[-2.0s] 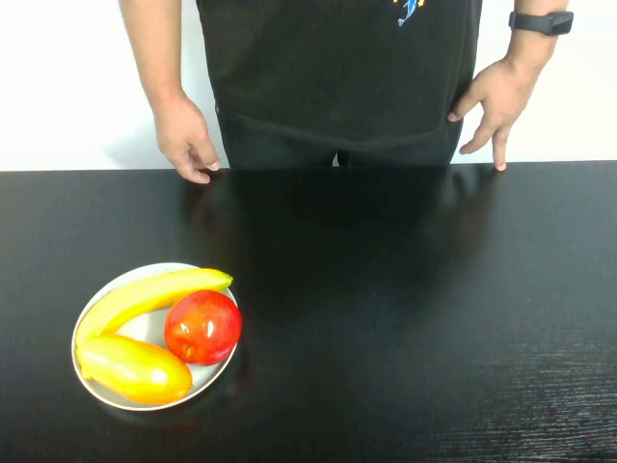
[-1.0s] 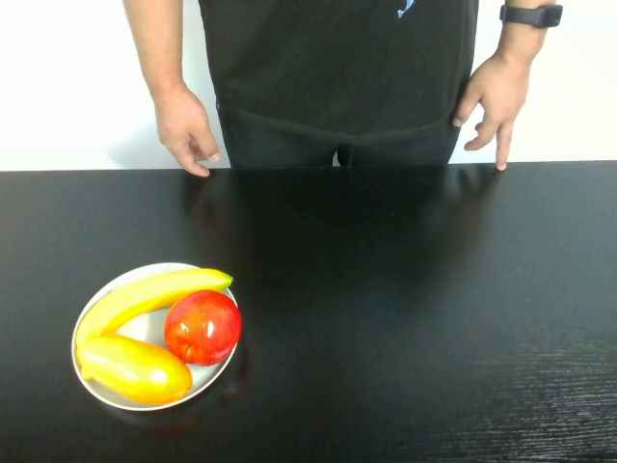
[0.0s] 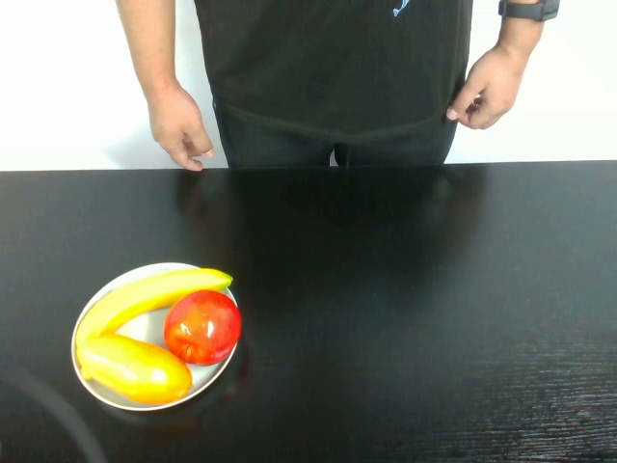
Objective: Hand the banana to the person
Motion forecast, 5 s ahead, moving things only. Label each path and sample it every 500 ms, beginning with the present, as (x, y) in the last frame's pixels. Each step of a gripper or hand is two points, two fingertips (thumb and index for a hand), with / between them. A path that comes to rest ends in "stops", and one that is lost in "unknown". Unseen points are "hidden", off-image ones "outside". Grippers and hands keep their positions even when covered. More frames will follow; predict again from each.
yellow banana: (141, 298) (141, 298) (141, 298) (141, 298) (138, 306) (140, 308) (129, 282) (91, 235) (52, 218) (73, 219) (154, 214)
hand on the left: (210, 154)/(200, 169) (209, 155)/(200, 169) (209, 155)/(200, 169) (211, 155)/(201, 168) (212, 155)/(203, 167) (212, 154)/(203, 167) (213, 155)/(204, 167) (192, 198)/(206, 223) (162, 289)/(219, 341) (201, 311)/(250, 358) (177, 296)/(221, 339)
hand on the right: (450, 116)/(461, 121) (452, 121)/(461, 125) (454, 121)/(461, 127) (456, 121)/(462, 127) (457, 121)/(463, 126) (457, 121)/(462, 126) (456, 121)/(462, 127) (463, 114)/(469, 120) (479, 96)/(485, 102) (485, 90)/(490, 97) (477, 93)/(484, 101)
robot's left gripper: outside (84, 314)/(84, 314) (131, 276)/(140, 292) (123, 285)/(133, 312) (126, 296)/(132, 324) (128, 302)/(134, 329) (126, 283)/(132, 306) (60, 248)/(77, 273) (15, 226)/(37, 257) (23, 231)/(44, 261) (149, 192)/(160, 222)

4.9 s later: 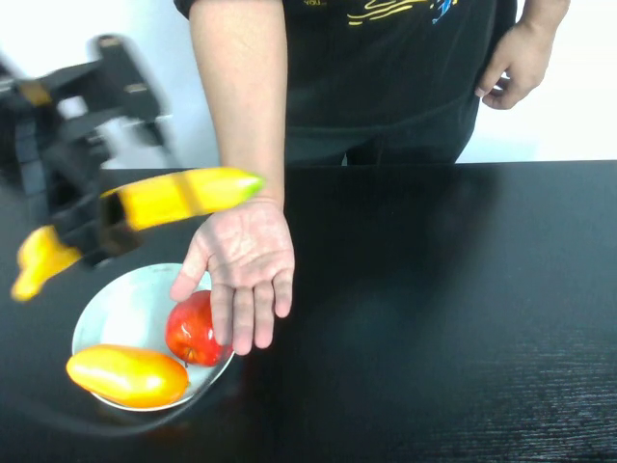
yellow banana: (131, 211) (245, 223) (241, 224) (237, 226) (239, 231) (234, 228) (227, 224) (228, 222) (229, 221) (227, 222) (224, 224)
hand on the left: (177, 297)/(223, 342) (174, 289)/(216, 323) (177, 282)/(218, 310) (176, 276)/(219, 297) (163, 276)/(219, 279) (157, 275)/(213, 255) (151, 273)/(206, 230) (153, 274)/(208, 223) (154, 275)/(209, 224) (152, 276)/(207, 225) (148, 277)/(204, 226)
robot's left gripper: (113, 205)/(125, 236) (218, 219)/(227, 246) (213, 213)/(223, 240) (207, 204)/(221, 237) (163, 141)/(183, 170) outside outside outside outside outside outside

